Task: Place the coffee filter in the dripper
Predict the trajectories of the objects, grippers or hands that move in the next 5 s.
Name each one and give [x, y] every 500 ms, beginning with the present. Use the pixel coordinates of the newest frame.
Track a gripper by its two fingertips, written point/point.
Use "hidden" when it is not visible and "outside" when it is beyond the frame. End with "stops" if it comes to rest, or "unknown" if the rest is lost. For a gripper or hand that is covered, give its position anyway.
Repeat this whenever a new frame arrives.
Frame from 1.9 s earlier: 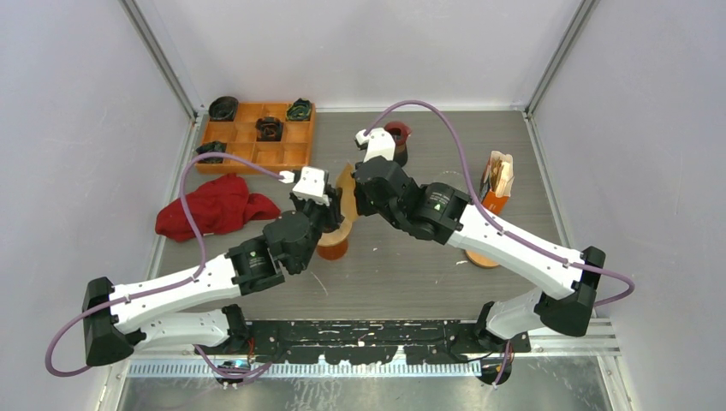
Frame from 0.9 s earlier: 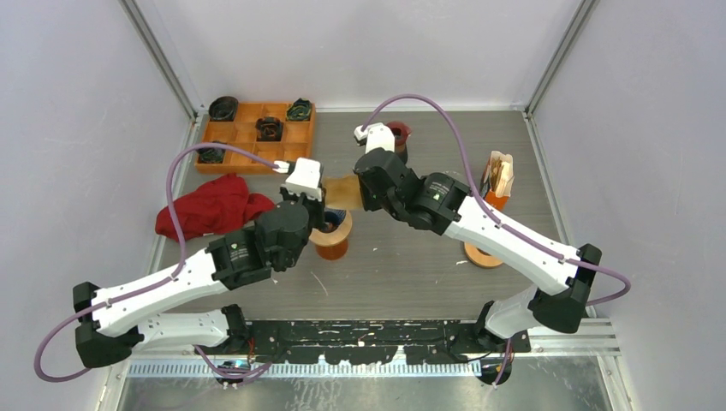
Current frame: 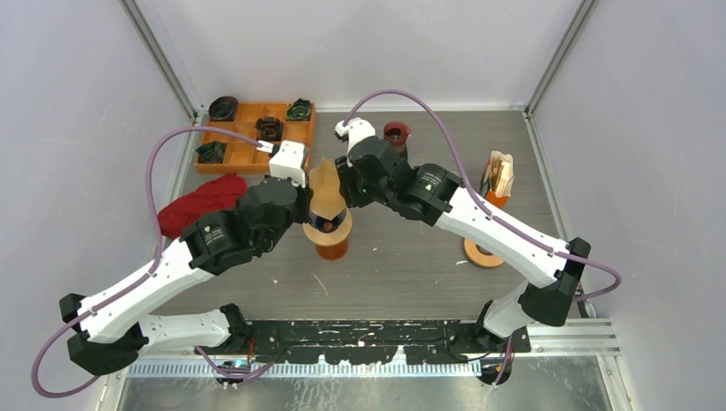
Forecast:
brown paper coffee filter: [327, 188] [328, 188] [326, 193] [326, 200] [328, 199] [328, 201] [328, 204] stops
robot's left gripper: [311, 190]/[311, 190] [312, 192]/[313, 192] [305, 195]/[306, 195] [309, 199]/[310, 199] [305, 202]/[306, 203] [308, 205]/[309, 205] [305, 208]/[310, 209] [293, 205]/[317, 209] [289, 211]/[315, 215] stops
robot's right gripper: [342, 190]/[351, 186] [340, 186]/[342, 185] [343, 188]/[345, 186] [338, 194]/[341, 192] [346, 191]/[346, 190] [344, 195]/[345, 195] [341, 198]/[343, 197] [337, 200]/[346, 195] [340, 205]/[350, 200] stops

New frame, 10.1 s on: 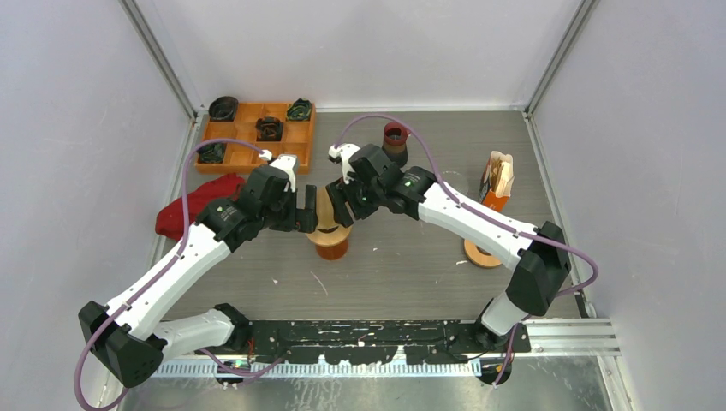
brown paper coffee filter: [327, 208] [327, 208] [327, 208] [327, 208] [327, 208] [327, 208] [327, 208] [327, 208] [326, 207] [318, 200] [300, 189]
amber carafe with wood-collared dripper: [329, 234] [329, 234] [329, 234] [329, 234] [329, 234] [329, 234] [329, 234] [329, 234] [328, 233] [321, 228] [305, 216]
robot's left gripper: [281, 216]/[316, 220] [281, 216]/[315, 219] [281, 216]/[315, 219] [281, 214]/[315, 218] [280, 207]/[315, 210] [268, 198]/[304, 200] [255, 205]/[292, 208] [229, 204]/[269, 207] [217, 209]/[258, 210] [211, 210]/[252, 208] [207, 210]/[248, 207]
robot's right gripper: [337, 219]/[355, 206] [336, 218]/[355, 205] [333, 215]/[353, 201] [332, 212]/[353, 198] [332, 208]/[354, 195] [350, 207]/[371, 191] [359, 242]/[375, 226] [348, 251]/[359, 234] [339, 246]/[348, 232] [329, 239]/[337, 227] [310, 226]/[318, 215]

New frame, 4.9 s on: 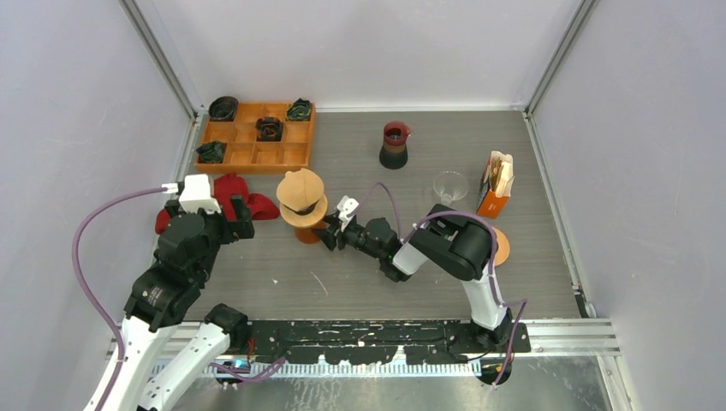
dark carafe with red rim: [395, 145] [395, 145] [395, 145] [395, 145] [395, 145] [395, 145] [395, 146] [394, 155] [391, 170] [380, 199] [382, 221]
robot's right gripper: [313, 228]/[322, 217] [310, 228]/[320, 215] [336, 217]/[353, 201] [361, 180]/[383, 166] [370, 146]/[393, 134] [380, 135]/[398, 127] [378, 140]/[390, 133] [382, 141]/[386, 139] [381, 165]/[384, 164] [371, 197]/[374, 195] [369, 218]/[372, 216]

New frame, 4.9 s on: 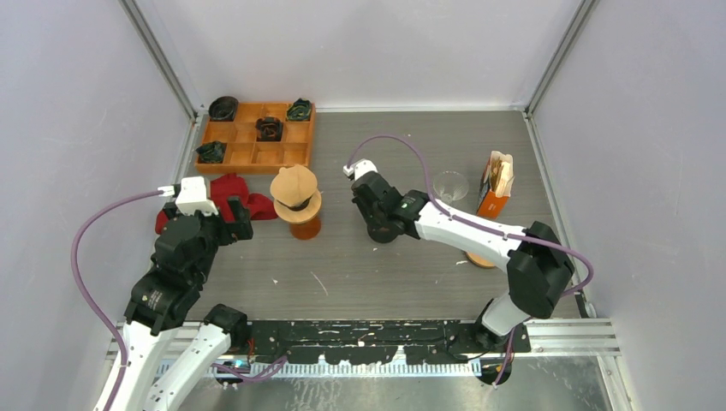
dark carafe with red rim: [382, 219] [379, 233] stops
wooden ring holder: [487, 246] [487, 246] [487, 246] [487, 246] [487, 246] [487, 246] [487, 246] [487, 246] [487, 246] [486, 247] [472, 245]
robot's right gripper: [371, 215]/[374, 214] [367, 229]/[370, 228] [364, 234]/[372, 230] [358, 226]/[380, 216] [388, 212]/[423, 203] [428, 217]/[464, 218] [455, 224]/[488, 234] [464, 229]/[488, 238] [465, 236]/[484, 244] [465, 238]/[480, 244] [449, 244]/[464, 249]

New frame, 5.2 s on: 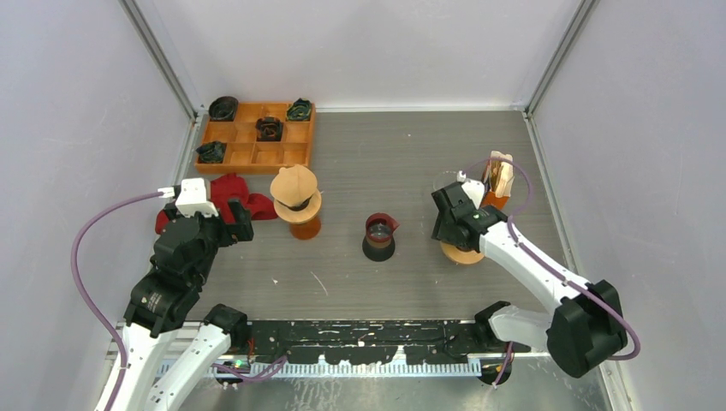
wooden ring holder: [464, 243] [433, 226] [405, 217] [388, 221] [383, 224] stops
robot's right gripper: [441, 235]/[457, 239] [414, 213]/[431, 214] [381, 214]/[398, 211] [365, 225]/[381, 220] [362, 229]/[378, 223] [358, 228]/[376, 222] [352, 228]/[375, 219] [361, 209]/[391, 198] [414, 187]/[443, 184] [426, 184]/[448, 182] [428, 196]/[444, 192]

